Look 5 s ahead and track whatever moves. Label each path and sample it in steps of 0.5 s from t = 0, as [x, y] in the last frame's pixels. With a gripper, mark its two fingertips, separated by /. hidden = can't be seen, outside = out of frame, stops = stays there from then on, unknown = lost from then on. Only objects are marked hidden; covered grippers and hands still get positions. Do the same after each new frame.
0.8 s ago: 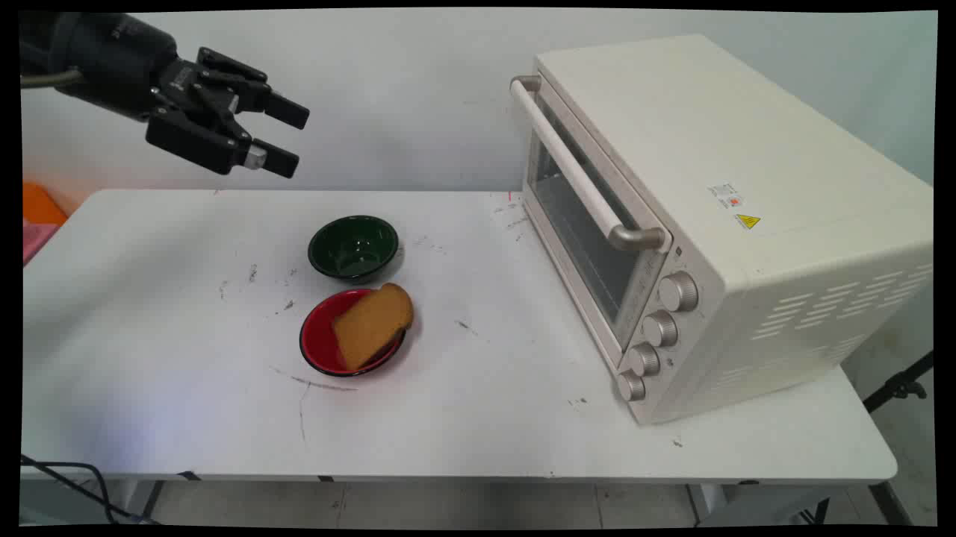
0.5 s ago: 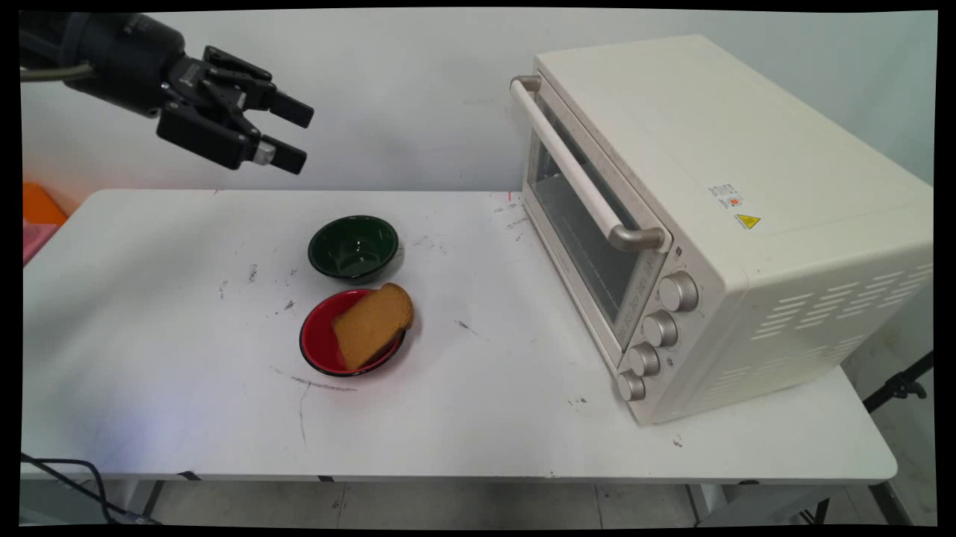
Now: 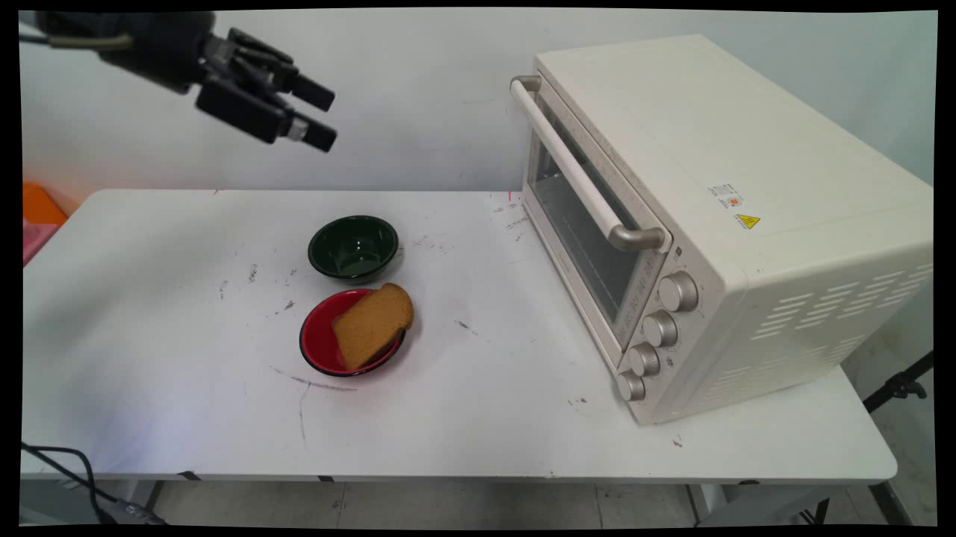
black robot gripper: [332, 142]/[330, 101] [393, 100]/[378, 66] [452, 91]/[436, 68] [513, 87]/[497, 65] [550, 95]/[535, 72] [565, 109]/[551, 84] [570, 115]/[557, 90] [573, 119]/[560, 95] [568, 130]/[555, 106] [561, 138]/[548, 115] [547, 145]/[535, 123]

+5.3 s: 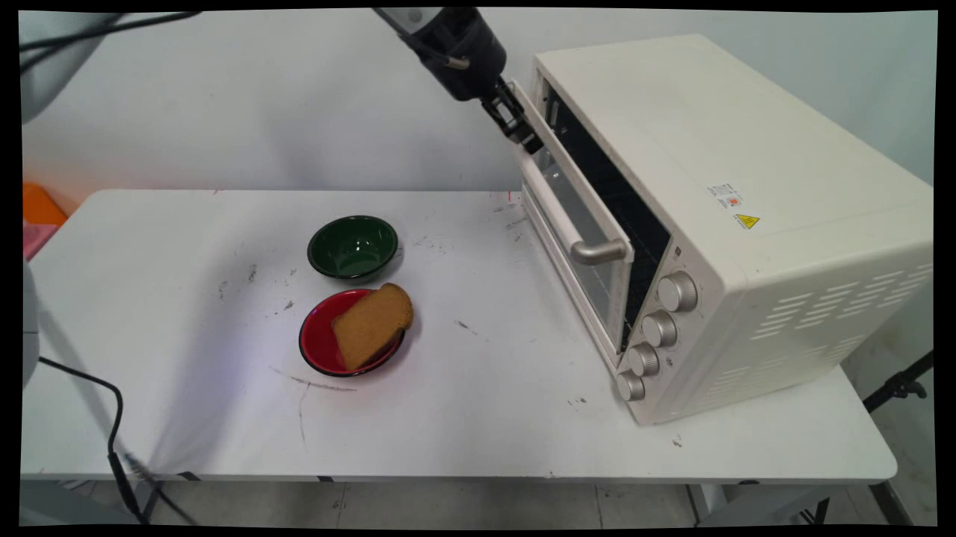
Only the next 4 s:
glass oven door with handle: [565, 215] [551, 220] [538, 227] [527, 233] [519, 239] [512, 245] [506, 251] [502, 256] [500, 260]
black robot gripper: [536, 149]/[524, 127] [514, 167]/[503, 145] [497, 182]/[487, 160] [482, 197]/[472, 175] [471, 214]/[462, 194] [462, 227]/[453, 210] [452, 240]/[444, 222] [445, 250]/[438, 233] [441, 255]/[435, 239]

